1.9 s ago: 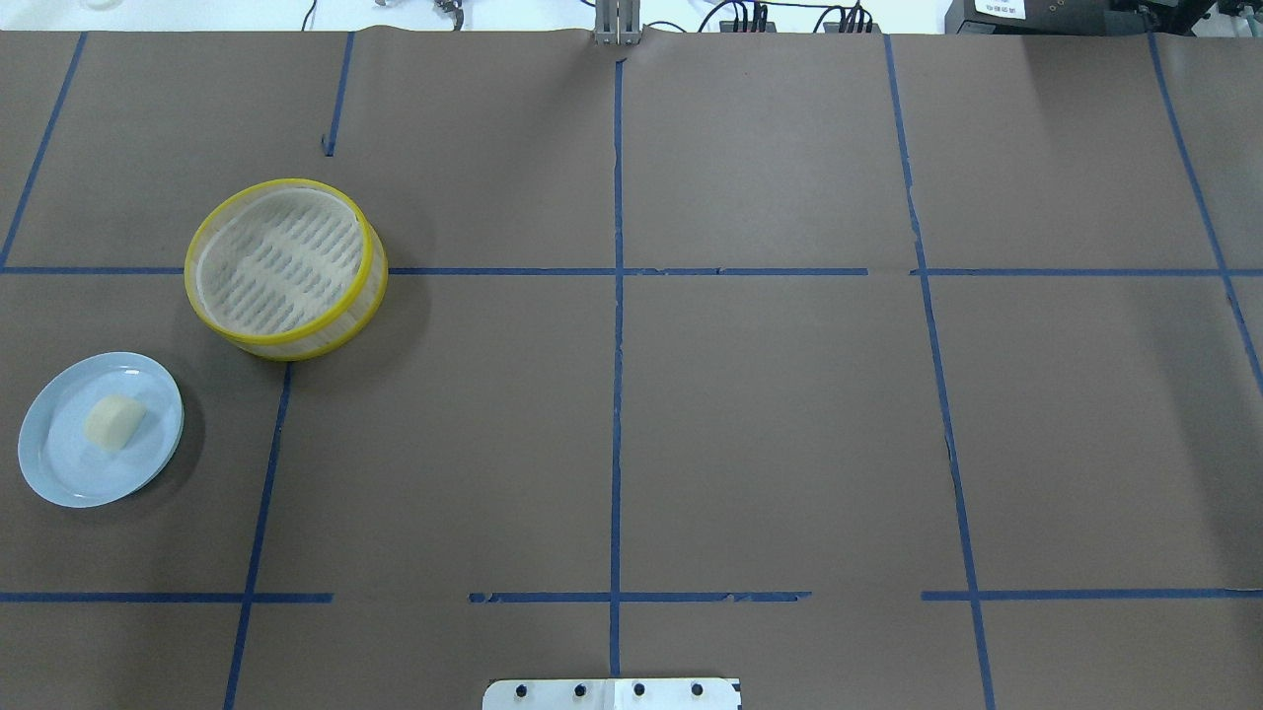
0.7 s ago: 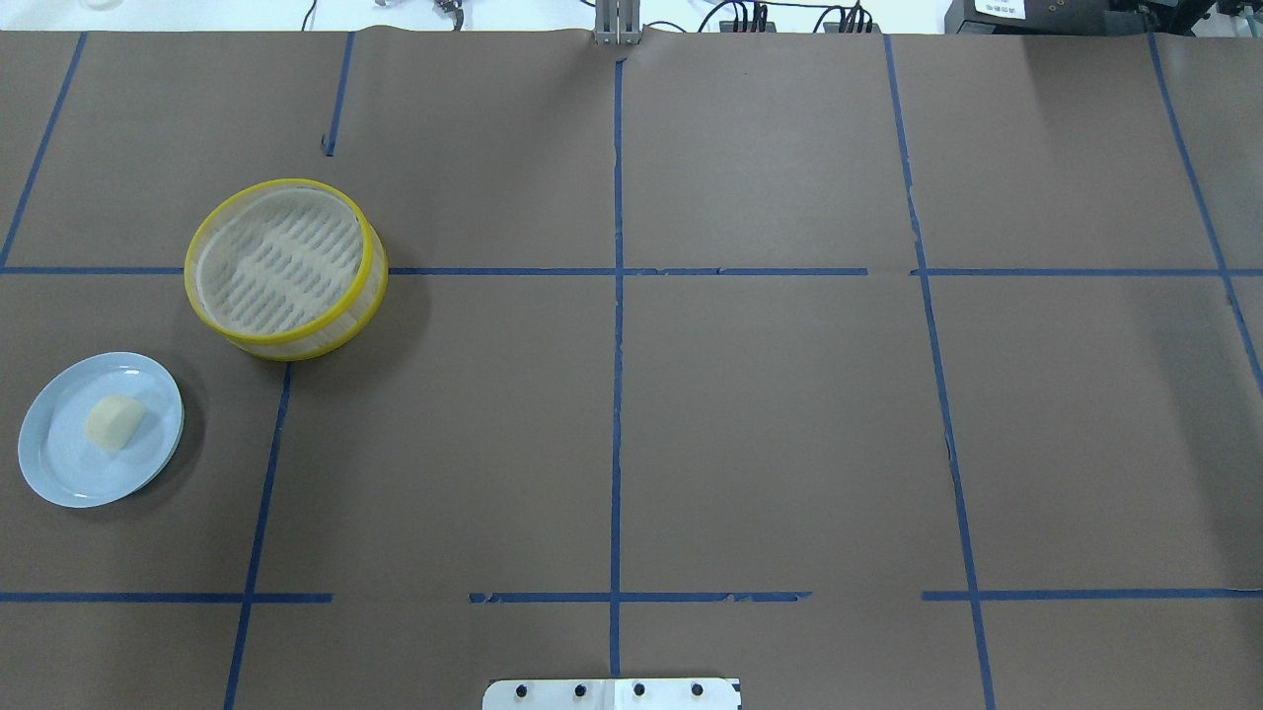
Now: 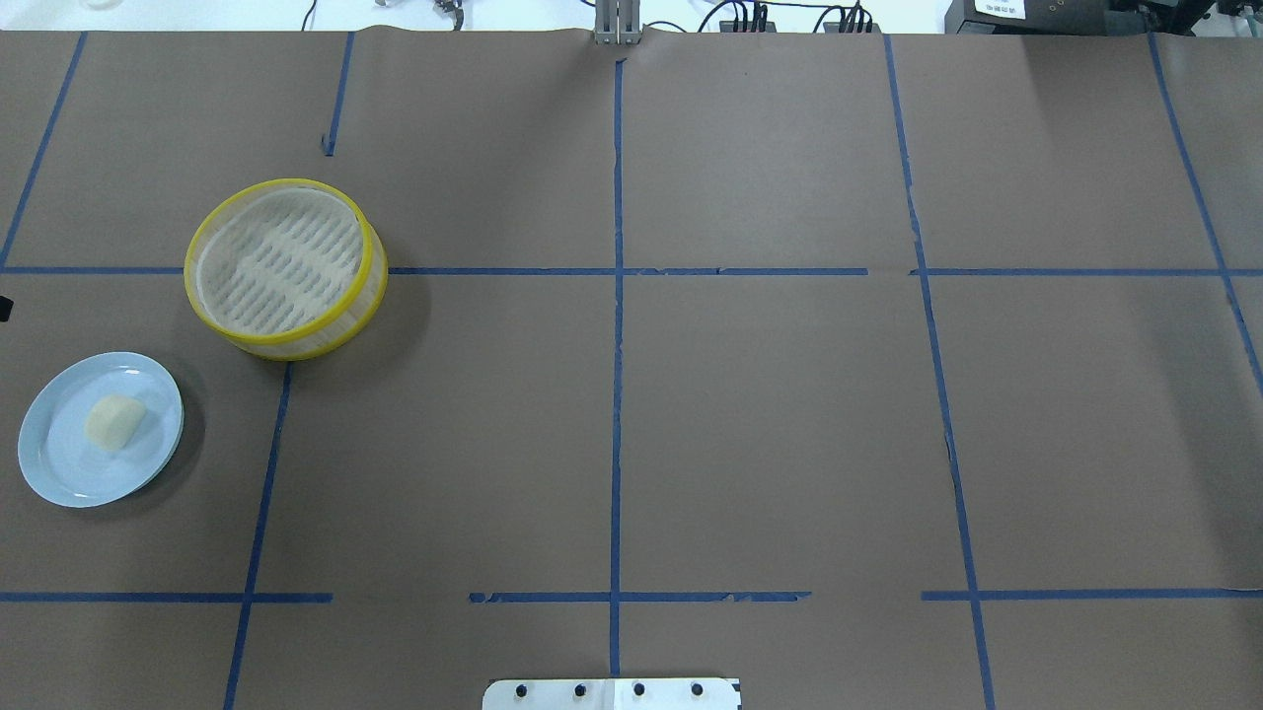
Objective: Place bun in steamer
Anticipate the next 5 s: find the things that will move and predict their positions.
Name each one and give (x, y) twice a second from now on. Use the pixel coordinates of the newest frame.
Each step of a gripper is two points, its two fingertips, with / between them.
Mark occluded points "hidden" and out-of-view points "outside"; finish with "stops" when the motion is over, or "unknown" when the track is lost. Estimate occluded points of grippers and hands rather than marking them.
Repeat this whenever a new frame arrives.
white steamed bun: (114, 420) (114, 420) (114, 420) (114, 420) (114, 420) (114, 420) (114, 420) (113, 420) (104, 397) (94, 370) (109, 293)
robot's left gripper: outside/(50, 338) (44, 383)/(123, 384) (45, 412)/(120, 414) (62, 425)/(135, 429) (83, 420)/(154, 424) (88, 420)/(153, 425) (104, 422)/(144, 425) (116, 423)/(132, 425) (120, 416)/(135, 418) (105, 391)/(121, 392) (88, 288)/(107, 291)

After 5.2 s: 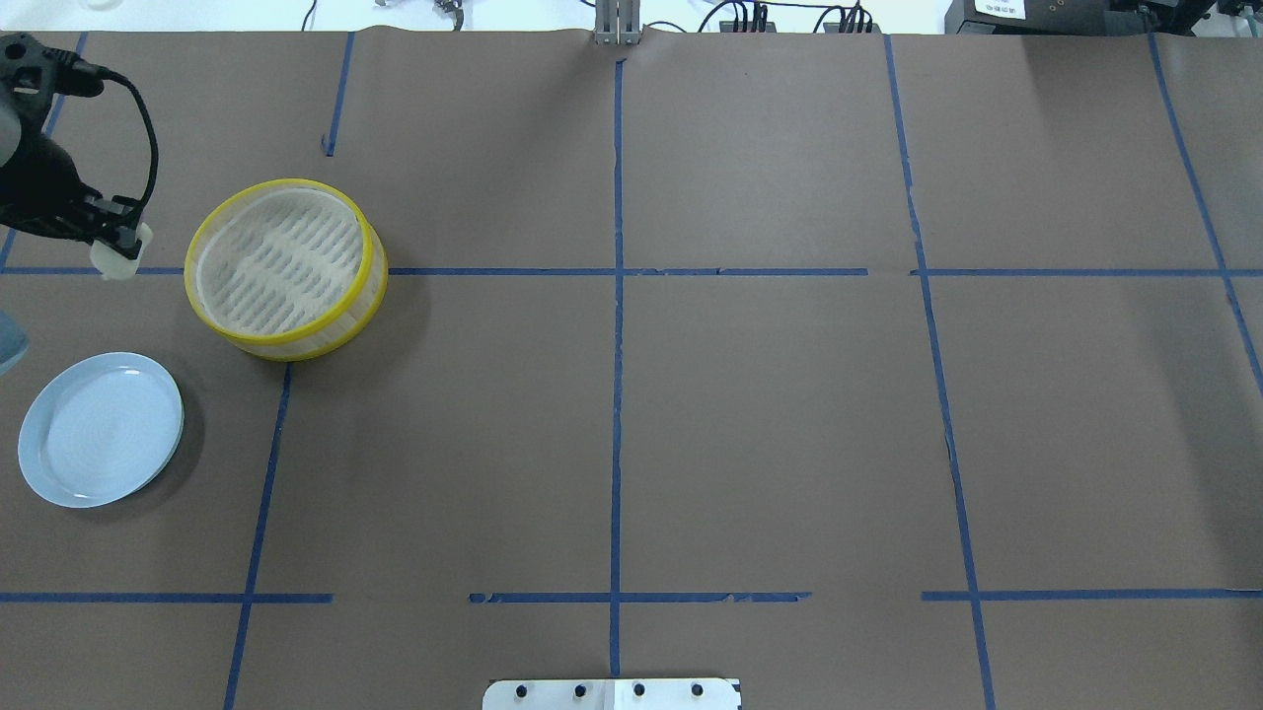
white steamed bun: (120, 248) (205, 231) (238, 241) (263, 256) (279, 273) stops
robot's left gripper: (114, 249)/(133, 251) (202, 226)/(220, 229) (240, 241)/(256, 245) (258, 259)/(274, 263) (271, 274)/(288, 278) (257, 269)/(306, 280) (237, 236)/(305, 253) (114, 191)/(190, 213) outside outside outside

